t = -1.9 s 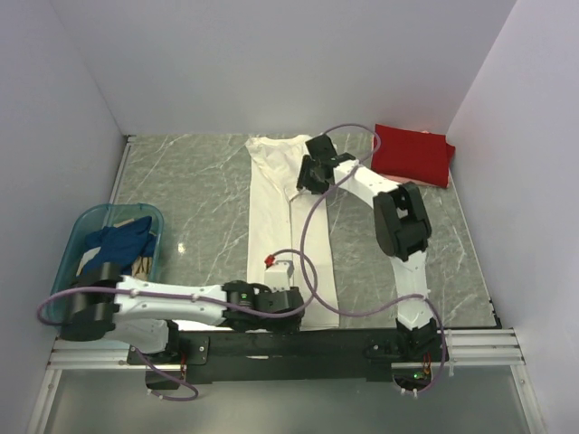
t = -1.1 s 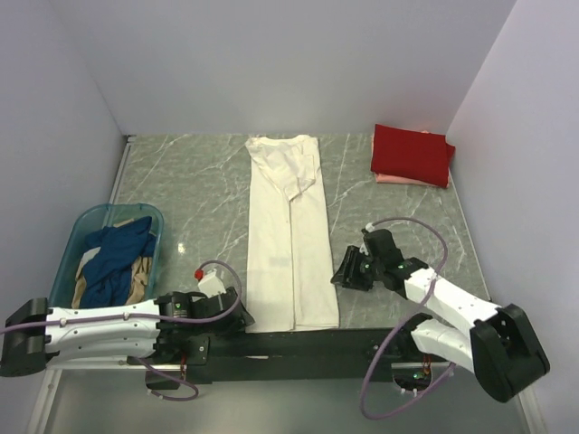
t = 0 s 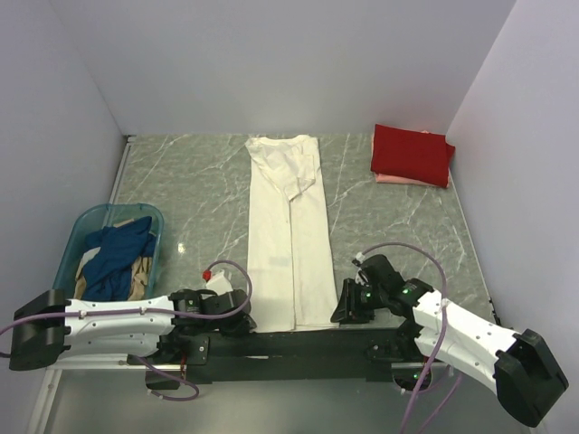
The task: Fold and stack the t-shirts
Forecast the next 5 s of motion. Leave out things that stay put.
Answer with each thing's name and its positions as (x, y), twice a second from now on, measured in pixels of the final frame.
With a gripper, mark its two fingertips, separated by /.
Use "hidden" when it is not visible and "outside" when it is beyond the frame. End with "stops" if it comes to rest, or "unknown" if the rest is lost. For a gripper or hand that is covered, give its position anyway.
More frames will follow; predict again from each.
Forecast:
white t-shirt: (289, 236) (289, 236) (288, 212) (288, 203) (288, 198) (288, 197) (288, 197) (289, 199) (294, 228) (291, 256) (291, 259)
robot's left gripper: (249, 327)/(254, 325) (252, 320)/(252, 320) (256, 252)/(256, 252) (257, 215)/(257, 215) (258, 201)/(258, 201) (247, 202)/(259, 196) (261, 204)/(263, 203) (271, 232)/(272, 232) (276, 265)/(277, 265) (264, 304)/(267, 303) (245, 267)/(249, 264)
robot's right gripper: (332, 321)/(339, 323) (335, 324)/(335, 324) (314, 253)/(314, 253) (314, 218)/(314, 218) (318, 201)/(318, 201) (322, 194)/(329, 199) (304, 204)/(313, 207) (312, 228)/(320, 231) (319, 259)/(327, 262) (327, 297)/(335, 300) (307, 239)/(319, 241)

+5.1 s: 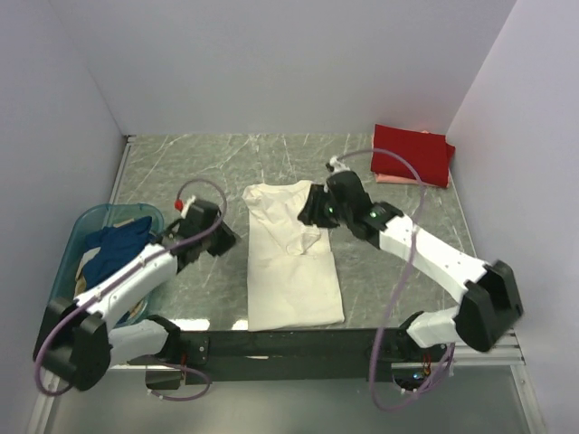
robot's left gripper: (236, 244)/(241, 240) (246, 212)/(249, 210) (252, 205)/(255, 203) (263, 197)/(265, 195) (275, 199)/(277, 197) stops
robot's right gripper: (300, 217)/(312, 218) (308, 201)/(318, 203) (288, 191)/(299, 191) (273, 195)/(285, 194) (284, 206)/(294, 206) (312, 196)/(320, 198) (311, 204)/(319, 205) (309, 204)/(316, 205) (311, 206)/(317, 207) (311, 207)/(311, 207) (318, 197)/(318, 197)

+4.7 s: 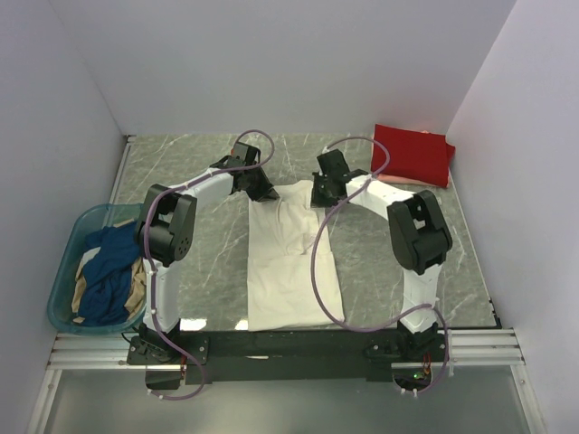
robot's left gripper: (276, 198)/(278, 197) (276, 199)/(278, 197) (276, 199)/(279, 197) (285, 211)/(291, 209) (296, 237)/(312, 239) (310, 239)/(324, 244) (316, 245)/(319, 246) (299, 246)/(299, 246) (281, 243)/(281, 243) stops
robot's right gripper: (312, 205)/(312, 205) (325, 204)/(325, 204) (339, 212)/(339, 212) (336, 208)/(336, 208) (332, 206)/(332, 206) (329, 204)/(329, 204) (329, 203)/(329, 203) (335, 206)/(335, 206) (337, 194)/(337, 194) (333, 219)/(340, 222) (326, 227)/(332, 229)

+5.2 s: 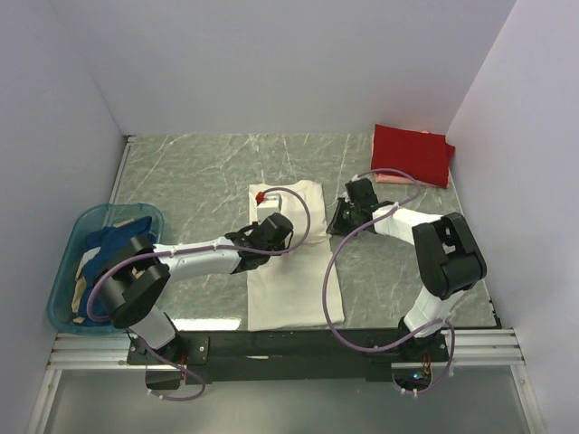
robot's left gripper: (280, 241)/(280, 241) (277, 243)/(277, 243) (272, 242)/(272, 242) (265, 244)/(265, 244) (255, 251)/(263, 249) (270, 231)/(272, 230) (280, 239)/(280, 239) (279, 245)/(279, 245) (279, 243)/(279, 243) (268, 230)/(270, 229) (262, 259)/(262, 259)
robot's right gripper: (328, 231)/(329, 231) (325, 225)/(325, 225) (299, 187)/(299, 187) (278, 188)/(278, 188) (269, 185)/(280, 186) (298, 192)/(307, 194) (291, 204)/(300, 207) (296, 203)/(296, 203) (300, 201)/(300, 201) (307, 191)/(318, 194) (325, 245)/(327, 246)

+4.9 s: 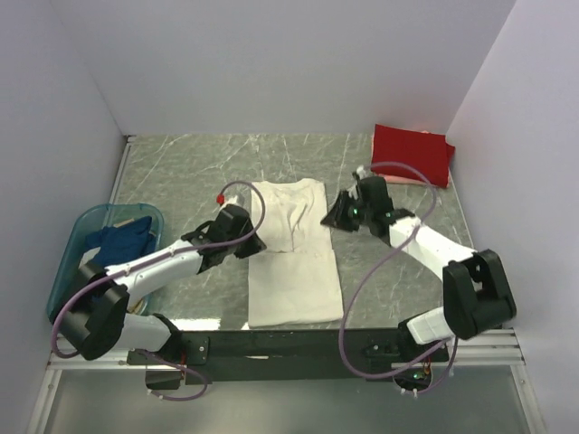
robot's left gripper: (265, 246)/(265, 246) (260, 267)/(260, 267) (253, 262)/(254, 261) (242, 280)/(254, 272) (249, 317)/(258, 312) (237, 330)/(248, 324) (242, 328)/(253, 321) (250, 327)/(258, 322) (254, 322)/(254, 322) (253, 330)/(253, 330) (255, 278)/(255, 278)
robot's right gripper: (322, 222)/(325, 223) (334, 254)/(334, 254) (336, 254)/(336, 254) (342, 265)/(349, 268) (328, 314)/(334, 317) (335, 318)/(341, 322) (338, 316)/(347, 321) (339, 313)/(344, 316) (339, 315)/(339, 315) (343, 325)/(343, 325) (338, 286)/(338, 286)

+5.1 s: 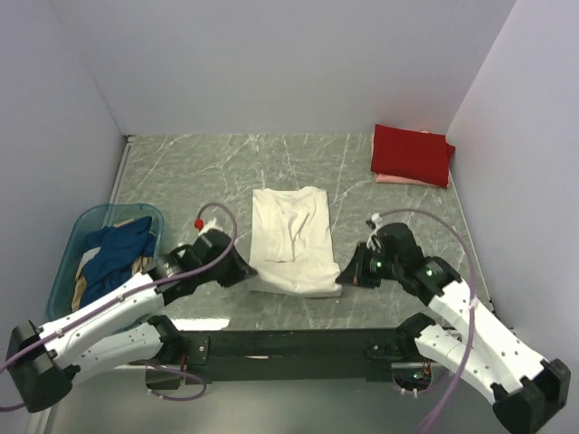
white t-shirt: (292, 244) (293, 228) (290, 215) (289, 216) (289, 216) (289, 223) (289, 229) (289, 235) stops
robot's left gripper: (255, 273)/(255, 273) (258, 210)/(258, 210) (256, 192)/(257, 191) (250, 184)/(255, 179) (278, 232)/(278, 232) (281, 249)/(281, 249) (274, 242)/(274, 242) (261, 216)/(261, 216) (257, 204)/(257, 204) (272, 217)/(273, 216) (294, 258)/(294, 258)
robot's right gripper: (337, 280)/(337, 280) (335, 206)/(335, 206) (324, 178)/(324, 178) (333, 186)/(339, 190) (310, 219)/(316, 222) (318, 234)/(324, 236) (325, 235)/(331, 237) (295, 247)/(301, 248) (298, 257)/(304, 258) (318, 224)/(331, 228) (319, 218)/(335, 222)

